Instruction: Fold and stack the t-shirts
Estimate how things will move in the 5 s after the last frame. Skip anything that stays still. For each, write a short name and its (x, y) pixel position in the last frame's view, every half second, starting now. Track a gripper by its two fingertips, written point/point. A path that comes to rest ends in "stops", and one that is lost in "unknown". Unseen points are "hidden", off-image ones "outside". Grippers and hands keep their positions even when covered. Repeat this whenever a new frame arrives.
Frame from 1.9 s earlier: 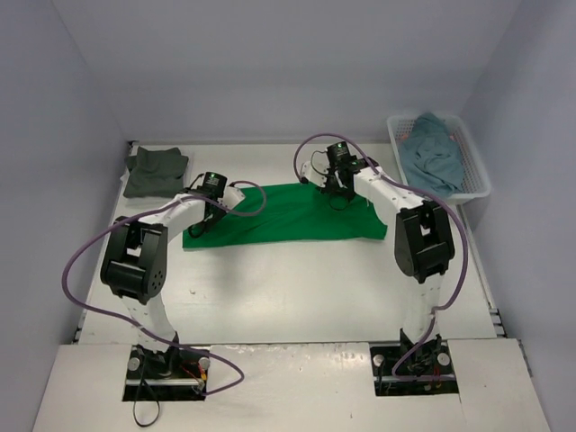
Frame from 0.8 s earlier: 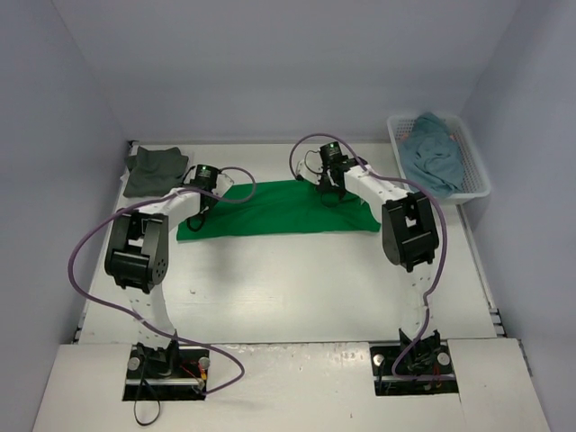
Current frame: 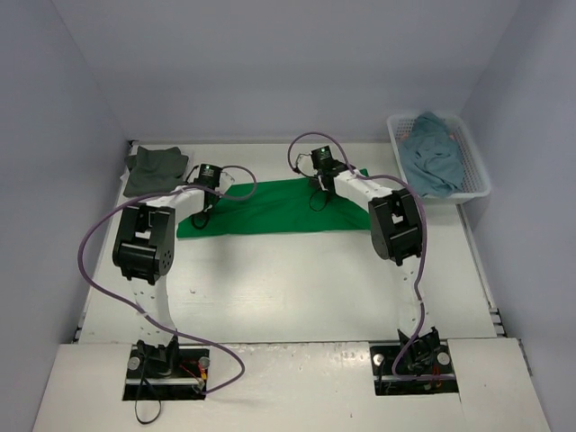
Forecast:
left gripper: (207, 210)/(211, 209) (207, 210)/(211, 209) (207, 211)/(211, 210) (207, 210)/(211, 210) (211, 209)/(214, 208) (210, 206)/(214, 205) (209, 200)/(214, 200) (210, 204)/(215, 204) (210, 210)/(215, 209) (202, 217)/(211, 219) (203, 217)/(219, 227)
right gripper: (318, 188)/(323, 190) (326, 183)/(332, 185) (334, 184)/(341, 187) (323, 208)/(332, 212) (322, 217)/(331, 222) (322, 217)/(331, 222) (321, 219)/(330, 223) (322, 218)/(331, 222) (323, 211)/(332, 216) (324, 197)/(334, 203) (325, 192)/(339, 202)

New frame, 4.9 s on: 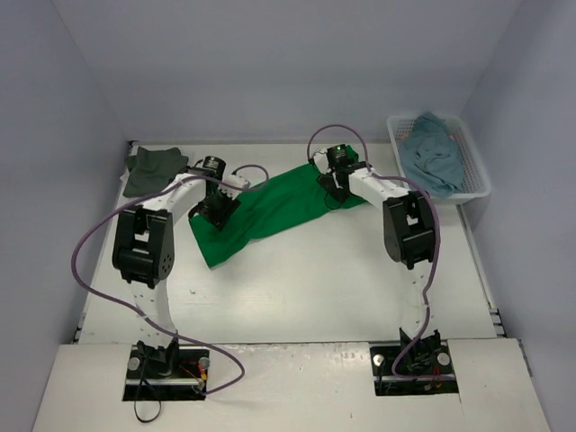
green t-shirt: (284, 203) (284, 203) (284, 203) (284, 203) (283, 207) (283, 213) (290, 222) (296, 231) stops
left gripper: (205, 220)/(221, 230) (186, 195)/(201, 203) (154, 204)/(169, 208) (123, 213)/(136, 214) (111, 221)/(124, 220) (116, 228)/(129, 227) (119, 237)/(134, 236) (122, 247)/(139, 245) (125, 261)/(142, 260) (122, 267)/(139, 265) (119, 267)/(136, 265)
right gripper: (328, 193)/(342, 203) (300, 180)/(312, 189) (271, 203)/(283, 210) (241, 225)/(254, 231) (229, 242)/(243, 246) (236, 253)/(251, 257) (270, 265)/(286, 272) (295, 279)/(313, 287) (243, 304)/(270, 308) (216, 303)/(248, 307) (212, 304)/(243, 310)

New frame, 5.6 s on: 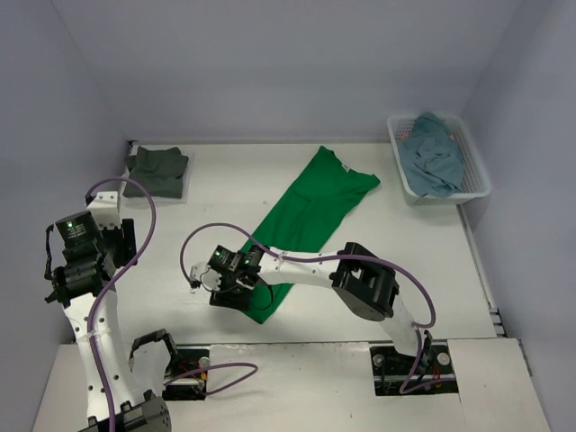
green t-shirt: (296, 231) (300, 227) (304, 222) (307, 217) (310, 213) (312, 211) stops
right gripper: (211, 303)/(241, 310) (227, 284)/(248, 290) (243, 265)/(256, 269) (259, 246)/(267, 249) (278, 227)/(285, 229) (293, 214)/(300, 215) (302, 209)/(308, 210) (301, 208)/(307, 208) (296, 201)/(302, 201) (302, 201)/(311, 202) (313, 195)/(326, 196)

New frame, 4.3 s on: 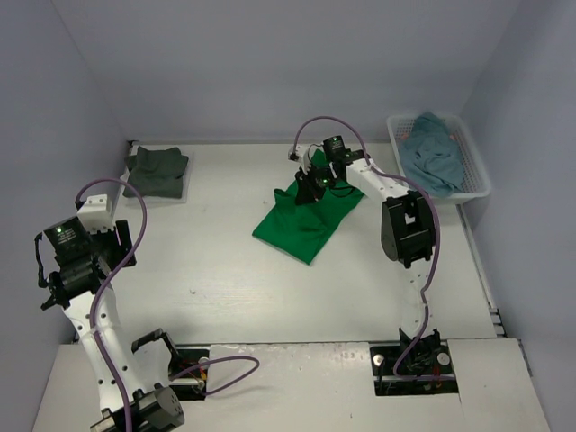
green t-shirt: (312, 207) (313, 207) (313, 207) (313, 207) (313, 207) (313, 207) (313, 207) (313, 207) (305, 217) (295, 224) (292, 220)
right gripper: (296, 204)/(302, 204) (309, 198)/(321, 198) (316, 193)/(330, 194) (263, 234)/(291, 244) (249, 255)/(282, 265) (252, 260)/(285, 268) (254, 257)/(283, 264) (262, 257)/(274, 260) (259, 259)/(268, 263) (264, 249)/(272, 252) (285, 220)/(293, 222)

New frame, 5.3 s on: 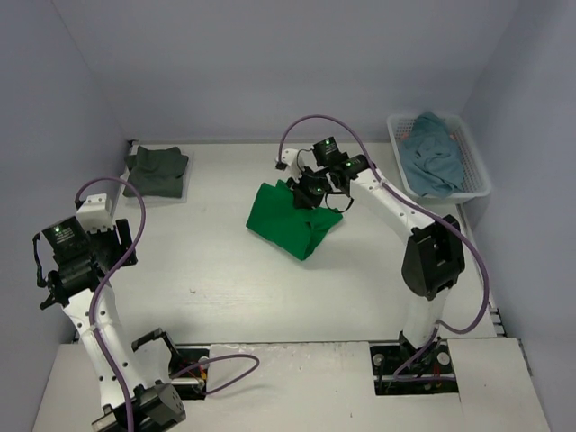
left gripper: (119, 268)/(136, 264) (119, 268)/(136, 264) (119, 268)/(136, 264) (119, 268)/(136, 264) (120, 270)/(137, 266) (121, 270)/(138, 266) (123, 270)/(140, 265) (126, 268)/(143, 263) (139, 258)/(156, 257) (173, 239)/(190, 243) (223, 223)/(237, 225)
right gripper: (298, 207)/(305, 209) (302, 211)/(309, 212) (305, 213)/(311, 213) (300, 205)/(307, 205) (298, 203)/(309, 203) (300, 197)/(315, 200) (301, 200)/(315, 204) (301, 213)/(316, 215) (305, 216)/(318, 218) (307, 215)/(320, 216) (309, 213)/(321, 214)

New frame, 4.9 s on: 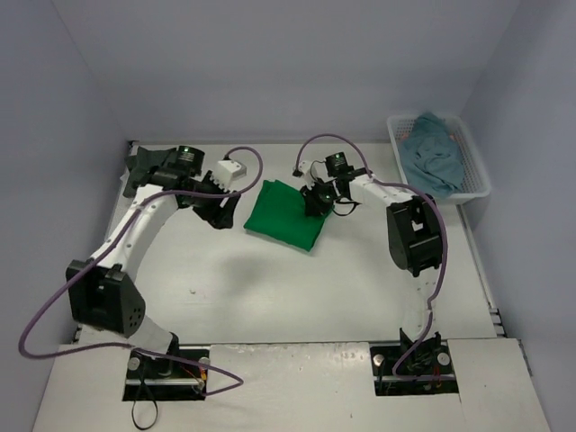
green t-shirt: (289, 215) (289, 215) (289, 215) (289, 216) (290, 220) (290, 225) stops
left gripper: (215, 227)/(230, 228) (245, 214)/(256, 215) (262, 221)/(272, 224) (264, 228)/(270, 231) (266, 235)/(271, 237) (267, 238)/(273, 240) (251, 226)/(260, 227) (232, 231)/(246, 230) (242, 219)/(257, 215) (253, 217)/(266, 212) (266, 221)/(273, 219)
right gripper: (307, 215)/(320, 216) (314, 206)/(326, 208) (313, 212)/(325, 213) (312, 209)/(324, 210) (312, 209)/(323, 210) (305, 221)/(316, 221) (301, 231)/(314, 229) stops

